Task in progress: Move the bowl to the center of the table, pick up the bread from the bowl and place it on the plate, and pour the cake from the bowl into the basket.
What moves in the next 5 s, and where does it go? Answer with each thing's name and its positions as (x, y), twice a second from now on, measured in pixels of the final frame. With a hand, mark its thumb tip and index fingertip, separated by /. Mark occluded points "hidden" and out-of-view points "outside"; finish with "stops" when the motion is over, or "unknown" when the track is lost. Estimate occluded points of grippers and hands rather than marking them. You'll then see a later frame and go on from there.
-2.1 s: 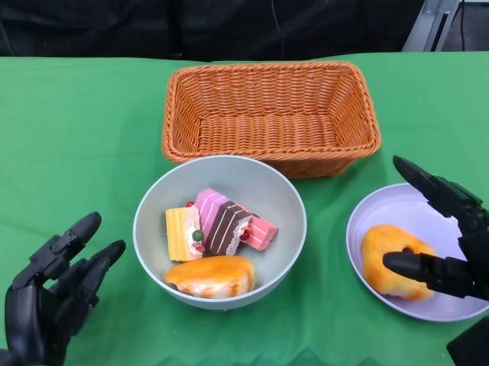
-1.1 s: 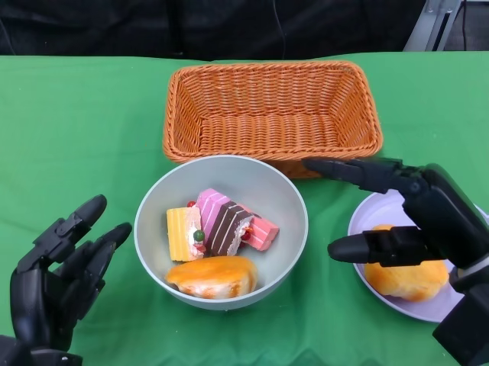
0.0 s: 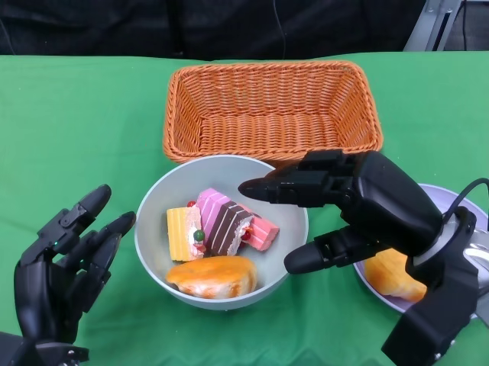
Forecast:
left robot hand: (119, 234)/(109, 186) (115, 228)/(103, 176) (119, 229)/(108, 175) (124, 233)/(114, 178) (126, 235)/(115, 180) (132, 238)/(121, 183) (140, 240)/(128, 185) (126, 236)/(112, 181) (118, 235)/(104, 180) (116, 237)/(101, 181) (113, 239)/(98, 182)
right robot hand: (285, 264)/(239, 188) (280, 259)/(236, 188) (281, 274)/(234, 209) (277, 271)/(232, 205) (264, 266)/(221, 201) (261, 270)/(214, 210) (260, 276)/(210, 222) (261, 273)/(211, 221) (257, 285)/(208, 239) (253, 289)/(203, 244) (249, 293)/(199, 250)

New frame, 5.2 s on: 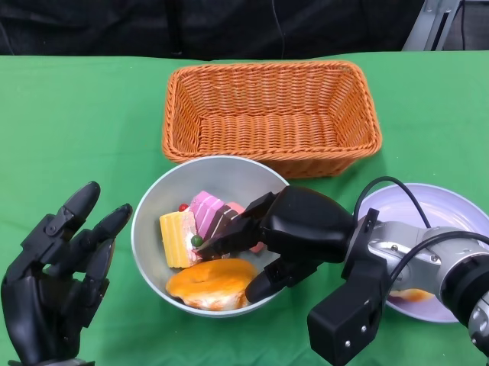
golden glazed bread: (213, 284) (212, 285) (211, 286) (210, 286) (209, 283) (209, 281) (209, 281) (206, 281) (206, 281) (205, 281) (202, 279)
left robot hand: (112, 240)/(96, 183) (110, 242)/(94, 185) (109, 244)/(93, 188) (108, 247)/(92, 192) (107, 249)/(92, 193) (106, 249)/(91, 193) (107, 246)/(94, 193) (107, 244)/(94, 194) (104, 244)/(90, 194) stops
right robot hand: (248, 295)/(197, 252) (246, 297)/(196, 255) (243, 299)/(199, 264) (239, 300)/(202, 271) (237, 297)/(203, 272) (237, 294)/(203, 272) (237, 294)/(202, 274) (232, 295)/(197, 274) (231, 296)/(197, 276) (228, 297)/(195, 277) (221, 296)/(194, 272)

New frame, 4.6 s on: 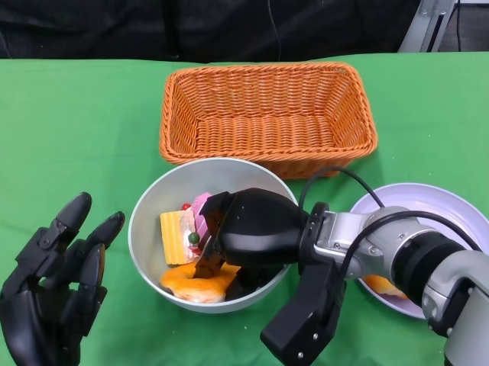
golden glazed bread: (205, 281) (201, 278) (197, 273) (193, 262) (195, 268) (197, 273) stops
yellow cake slice: (179, 237) (183, 231) (183, 225) stops
pink striped cake slice: (207, 215) (215, 213) (218, 209) stops
left robot hand: (102, 244)/(88, 194) (101, 244)/(87, 194) (100, 246)/(86, 195) (99, 248)/(85, 198) (97, 246)/(83, 197) (94, 244)/(81, 195) (93, 243)/(80, 194) (92, 243)/(79, 194) (92, 249)/(77, 202) (93, 247)/(77, 200) (90, 245)/(75, 198)
right robot hand: (227, 297)/(195, 278) (219, 295)/(194, 271) (216, 286)/(192, 262) (210, 253)/(184, 239) (211, 247)/(185, 233) (211, 240)/(186, 228) (217, 244)/(184, 224) (230, 263)/(178, 222) (237, 265)/(183, 225) (233, 272)/(180, 235) (232, 274)/(178, 239)

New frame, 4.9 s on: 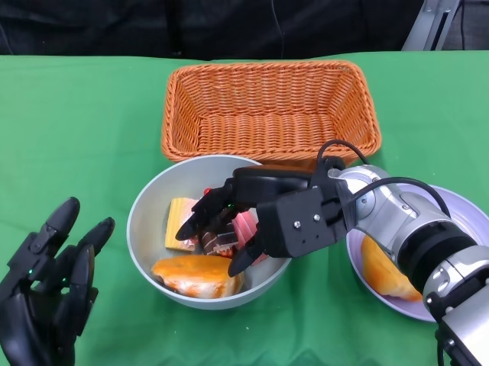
left robot hand: (90, 245)/(76, 198) (87, 244)/(72, 197) (86, 245)/(72, 198) (87, 248)/(72, 201) (89, 249)/(74, 201) (90, 252)/(75, 204) (88, 256)/(73, 209) (85, 258)/(69, 210) (83, 258)/(68, 210) (82, 258)/(66, 210) (80, 258)/(63, 211)
right robot hand: (230, 274)/(177, 238) (240, 277)/(183, 244) (244, 281)/(186, 249) (244, 286)/(187, 255) (242, 294)/(186, 267) (242, 298)/(186, 272) (240, 299)/(185, 271) (234, 296)/(180, 265) (231, 294)/(179, 263) (232, 294)/(182, 266) (233, 293)/(185, 268)

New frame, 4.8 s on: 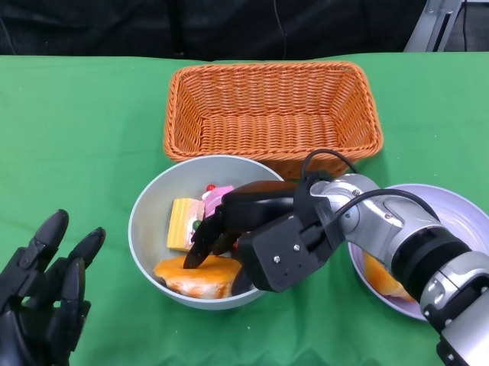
golden glazed bread: (200, 277) (200, 277) (200, 277) (200, 277) (200, 277) (200, 276) (198, 276) (195, 270) (190, 263) (197, 272) (196, 273)
right robot hand: (233, 293)/(185, 268) (232, 293)/(186, 269) (232, 293)/(186, 269) (230, 294)/(185, 271) (228, 293)/(186, 273) (228, 292)/(186, 271) (223, 292)/(186, 268) (223, 280)/(187, 254) (225, 262)/(189, 240) (230, 249)/(199, 234) (234, 256)/(202, 240)

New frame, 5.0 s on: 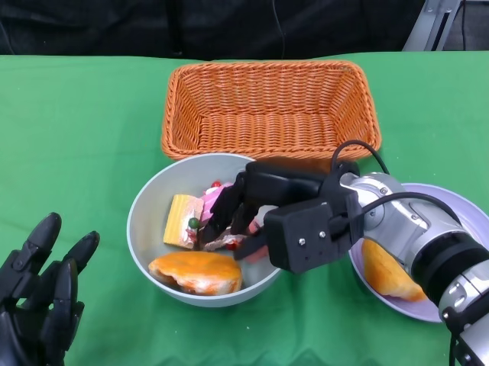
grey bowl: (213, 230) (212, 231) (210, 232) (209, 233) (206, 234) (202, 236) (201, 238) (201, 238) (199, 233) stops
golden glazed bread: (196, 273) (196, 275) (196, 277) (196, 279) (196, 281) (196, 282) (192, 286) (189, 285) (184, 272) (175, 255) (170, 241)
yellow cake slice: (183, 221) (180, 225) (177, 228) (174, 232) (170, 236) (167, 240) (165, 240) (165, 236) (167, 227) (169, 220) (172, 218)
pink striped cake slice: (219, 203) (214, 207) (210, 211) (206, 215) (201, 218) (196, 220) (194, 221) (194, 217) (200, 208) (202, 197) (203, 191)
chocolate striped cake slice: (222, 230) (219, 234) (215, 238) (212, 242) (211, 244) (210, 246) (209, 248) (209, 245) (208, 236) (207, 225) (207, 216)
coral red cake slice: (253, 236) (250, 237) (247, 239) (244, 240) (242, 241) (241, 242) (239, 245) (238, 245) (236, 240) stops
left robot hand: (73, 259)/(57, 213) (74, 261)/(58, 216) (75, 264)/(58, 218) (76, 266)/(59, 220) (75, 268)/(58, 222) (75, 270)/(58, 224) (75, 272)/(58, 226) (76, 269)/(58, 224) (76, 271)/(59, 226) stops
right robot hand: (235, 256)/(202, 241) (235, 269)/(194, 248) (236, 281)/(186, 254) (236, 294)/(179, 261) (234, 295)/(182, 270) (231, 296)/(186, 278) (222, 303)/(181, 286) (216, 302)/(179, 284) (215, 287)/(182, 265) (207, 267)/(182, 241) (203, 249)/(180, 223)

